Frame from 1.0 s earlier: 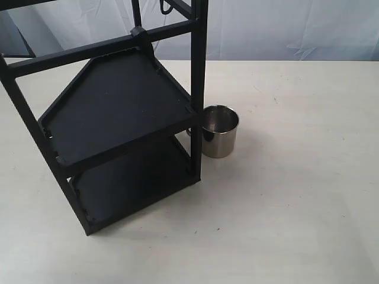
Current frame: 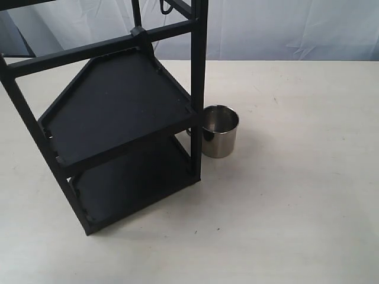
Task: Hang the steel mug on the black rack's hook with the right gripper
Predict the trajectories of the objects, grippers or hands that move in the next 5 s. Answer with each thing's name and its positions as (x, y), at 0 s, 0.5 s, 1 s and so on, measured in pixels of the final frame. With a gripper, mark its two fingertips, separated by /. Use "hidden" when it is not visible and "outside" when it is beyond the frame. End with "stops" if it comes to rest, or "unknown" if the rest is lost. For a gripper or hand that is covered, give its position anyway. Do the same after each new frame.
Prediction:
steel mug: (217, 131) (217, 131) (217, 131) (222, 132) (248, 131) (255, 122) (208, 111) (179, 106) (178, 109) (175, 111) (169, 110)
robot's right gripper: outside (329, 76)/(329, 76) (232, 86)/(258, 87) (237, 119)/(246, 119) (268, 123)/(270, 123) (271, 136)/(273, 137) (209, 126)/(210, 127) (207, 123)/(208, 125) (203, 131)/(204, 132) (198, 124)/(220, 145) (208, 104)/(232, 122)

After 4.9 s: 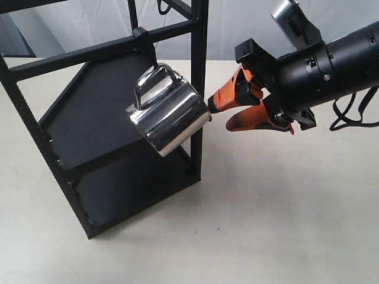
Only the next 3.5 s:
robot's right gripper: (207, 107)/(231, 125) (253, 82)/(270, 88) (302, 61)/(302, 61) (378, 78)/(378, 78) outside outside outside outside

